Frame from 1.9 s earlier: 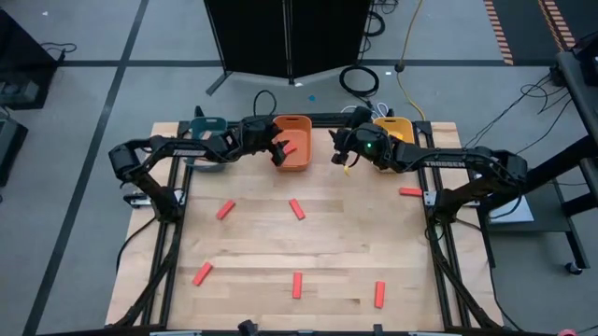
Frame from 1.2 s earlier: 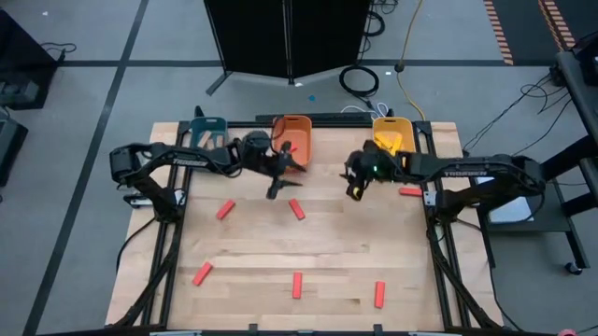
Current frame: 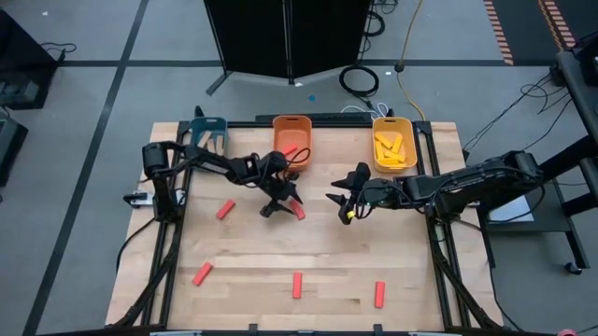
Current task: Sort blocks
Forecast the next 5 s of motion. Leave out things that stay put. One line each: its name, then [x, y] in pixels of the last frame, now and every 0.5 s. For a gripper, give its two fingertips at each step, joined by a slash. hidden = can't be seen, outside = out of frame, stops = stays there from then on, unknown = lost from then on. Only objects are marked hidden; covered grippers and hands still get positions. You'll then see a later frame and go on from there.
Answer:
red block: [297, 209] [296, 210] [296, 210] [299, 208] [297, 190] [286, 147] [284, 135] [295, 139] stops
robot's left gripper: [301, 205]/[294, 214] [299, 202]/[293, 213] [294, 206]/[289, 215] [296, 211]/[293, 217] [301, 192]/[301, 199] [278, 137]/[284, 140] [280, 136]/[286, 138] [281, 134]/[289, 140] [250, 176]/[257, 184] [222, 197]/[230, 205] [220, 205]/[228, 213]

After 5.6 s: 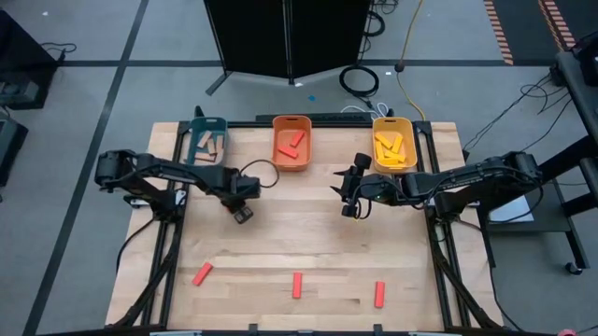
robot's left gripper: [233, 202]/[236, 206] [281, 150]/[285, 153] [286, 133]/[290, 135] [284, 129]/[291, 134] [273, 159]/[277, 168] [222, 225]/[228, 234] [205, 253]/[213, 261] [200, 262]/[208, 269] [198, 266]/[206, 273] [196, 269]/[204, 277] [201, 271]/[205, 276]

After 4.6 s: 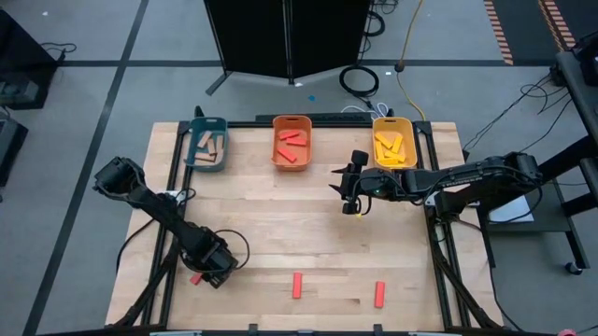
red block: [200, 273] [201, 273] hidden hidden hidden [296, 147] [300, 156] stops
robot's left gripper: [198, 270]/[205, 278] [202, 271]/[205, 275] [247, 236]/[249, 242] [283, 148]/[286, 153] [287, 134]/[290, 137] [291, 137]/[296, 141] [296, 129]/[301, 137] [312, 171]/[310, 184] [283, 183]/[282, 194] [281, 182]/[278, 195] [288, 175]/[285, 187]
robot's right gripper: [329, 184]/[332, 172] [330, 184]/[332, 172] [335, 186]/[336, 174] [332, 167]/[336, 156] [330, 157]/[333, 147] [329, 158]/[331, 148] [329, 159]/[331, 148] [317, 174]/[319, 163] [328, 208]/[331, 198] [340, 254]/[347, 249] [361, 305]/[372, 304]

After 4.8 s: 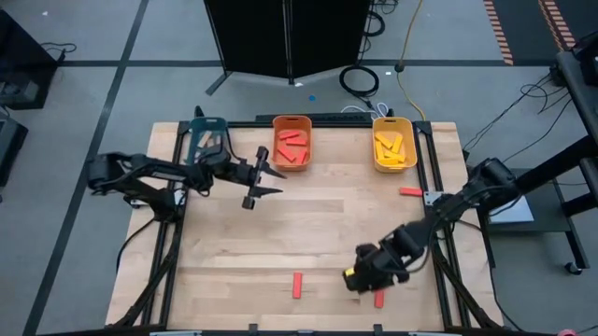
red block: [379, 294] [379, 294] [379, 294] [378, 295] [350, 265] [324, 234] [310, 210] [310, 205] [309, 203] [305, 191] [294, 164]
robot's left gripper: [286, 180]/[283, 192] [291, 171]/[289, 183] [297, 178]/[294, 189] [298, 179]/[294, 190] [297, 182]/[292, 193] [312, 198]/[304, 205] [311, 201]/[302, 209] [315, 199]/[308, 207] [316, 197]/[310, 206] [314, 199]/[311, 203] [311, 172]/[308, 177]
robot's right gripper: [359, 292]/[370, 290] [363, 310]/[375, 309] [374, 298]/[385, 296] [372, 297]/[383, 296] [365, 289]/[370, 287] [314, 230]/[317, 225] [307, 213]/[309, 207] [306, 210]/[308, 205] [306, 205]/[309, 199] [307, 205]/[309, 199] [312, 189]/[318, 179]

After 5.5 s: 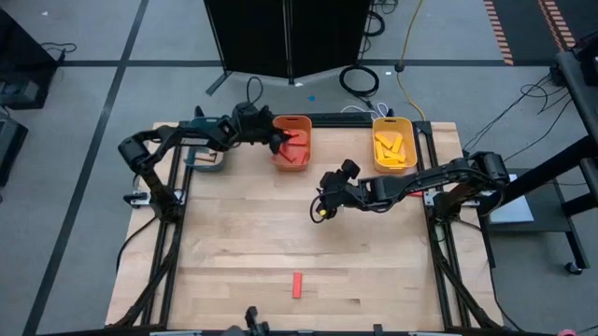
red block: [283, 137] [284, 149] [284, 159] stops
robot's left gripper: [290, 135]/[292, 138] [290, 134]/[294, 141] [288, 156]/[291, 167] [289, 204]/[293, 215] [288, 239]/[295, 246] [304, 277]/[302, 292] [302, 288]/[291, 295] [302, 278]/[290, 283] stops
robot's right gripper: [317, 188]/[324, 177] [317, 196]/[323, 185] [320, 198]/[326, 187] [324, 226]/[328, 214] [324, 232]/[327, 219] [323, 245]/[326, 232] [322, 246]/[325, 234] [327, 244]/[330, 232] [327, 240]/[330, 227] [326, 236]/[329, 224] [325, 229]/[329, 217]

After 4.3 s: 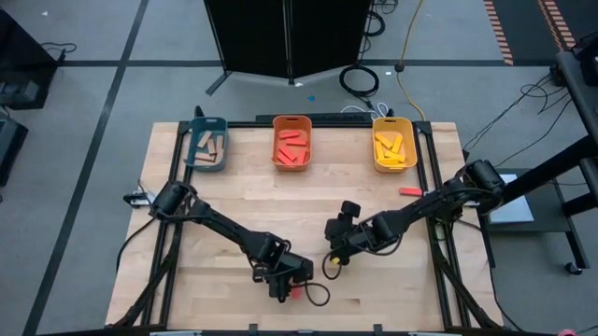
red block: [297, 286] [297, 286] [297, 286] hidden hidden [286, 132] [290, 136] stops
robot's left gripper: [298, 280]/[285, 281] [302, 281]/[290, 282] [295, 278]/[286, 279] [291, 271]/[285, 273] [289, 222]/[285, 225] [288, 143]/[287, 149] [288, 130]/[291, 140] [290, 124]/[293, 136] [292, 125]/[292, 139] stops
robot's right gripper: [326, 237]/[329, 225] [325, 231]/[329, 220] [325, 229]/[329, 217] [325, 229]/[329, 217] [334, 226]/[339, 214] [343, 220]/[348, 209] [347, 217]/[351, 205] [386, 204]/[391, 194] [400, 191]/[402, 181] [410, 195]/[411, 184] [405, 197]/[404, 186]

